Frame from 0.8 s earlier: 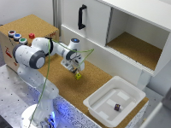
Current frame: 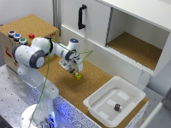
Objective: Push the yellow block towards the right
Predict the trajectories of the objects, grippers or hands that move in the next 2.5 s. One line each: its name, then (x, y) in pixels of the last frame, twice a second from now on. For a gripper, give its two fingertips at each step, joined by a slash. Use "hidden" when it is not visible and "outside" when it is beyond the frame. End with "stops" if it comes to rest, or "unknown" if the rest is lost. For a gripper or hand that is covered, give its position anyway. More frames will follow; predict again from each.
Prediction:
yellow block: (78, 76) (79, 77) (79, 77) (81, 79) (84, 82) (87, 85)
gripper: (77, 71)/(72, 66) (78, 71)/(72, 67) (78, 73)/(76, 71) (81, 75)/(81, 75) (84, 77)/(84, 77) (86, 80)/(86, 80)

